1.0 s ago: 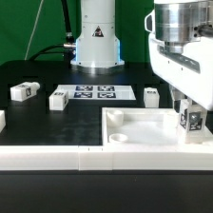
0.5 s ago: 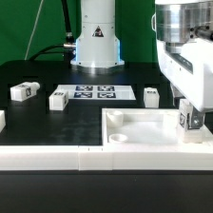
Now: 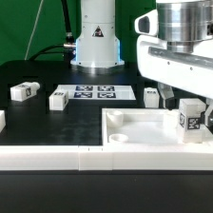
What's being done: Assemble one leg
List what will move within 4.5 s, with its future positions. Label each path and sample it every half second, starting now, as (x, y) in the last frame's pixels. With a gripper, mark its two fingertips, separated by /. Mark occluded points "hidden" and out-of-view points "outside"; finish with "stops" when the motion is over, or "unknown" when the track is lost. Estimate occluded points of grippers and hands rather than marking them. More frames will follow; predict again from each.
gripper: (173, 110)/(205, 121) (172, 114)/outside (171, 117)/outside (181, 117)/(202, 116) (181, 117)/(200, 118) (181, 116)/(197, 120) (186, 113)/(192, 120) (188, 112)/(188, 119) (190, 109)/(190, 125) (190, 109)/(191, 126)

